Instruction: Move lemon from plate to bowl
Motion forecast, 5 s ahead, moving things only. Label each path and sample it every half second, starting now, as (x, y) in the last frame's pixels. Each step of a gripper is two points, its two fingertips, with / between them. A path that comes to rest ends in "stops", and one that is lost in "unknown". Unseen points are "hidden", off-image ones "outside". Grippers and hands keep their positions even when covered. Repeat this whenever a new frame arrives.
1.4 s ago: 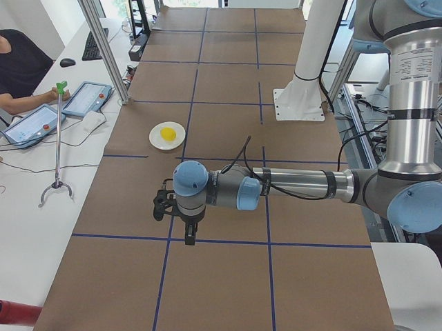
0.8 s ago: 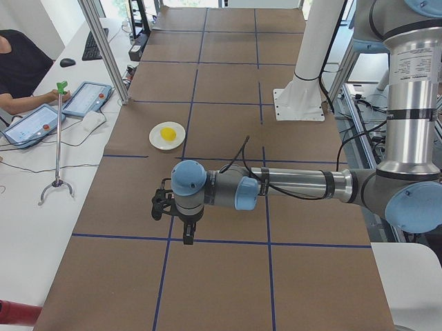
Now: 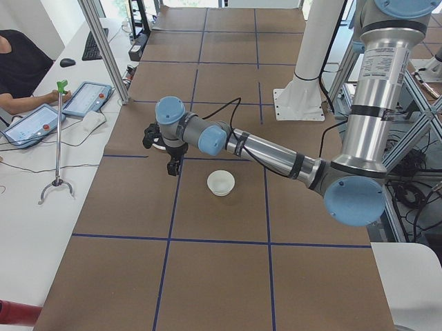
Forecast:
yellow lemon: hidden hidden hidden (168, 134) (168, 134) (168, 134) (168, 134) (168, 132) (175, 136) (192, 152) (209, 168)
robot's left gripper: (176, 174)/(184, 154) (179, 150)/(183, 133) (169, 138)/(172, 123) (163, 136)/(166, 123) (165, 138)/(168, 125) (167, 140)/(170, 127) (166, 141)/(169, 129) (162, 138)/(164, 128) (171, 140)/(174, 130) (193, 160)/(195, 149) (209, 178)/(209, 166)

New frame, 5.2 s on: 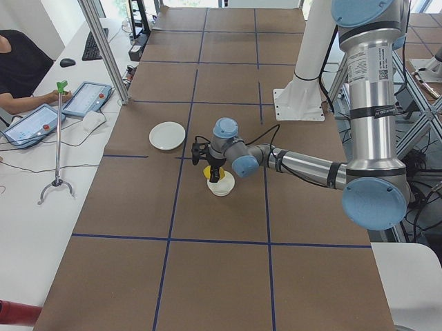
yellow lemon: (214, 173) (216, 177) (218, 180) (220, 183) (220, 183) (220, 183) hidden hidden hidden hidden hidden
robot's left gripper: (211, 181)/(211, 169) (213, 183)/(213, 170) (215, 183)/(216, 166) (207, 181)/(212, 163) (185, 188)/(195, 170) (188, 210)/(196, 188) (203, 235)/(209, 211) stops

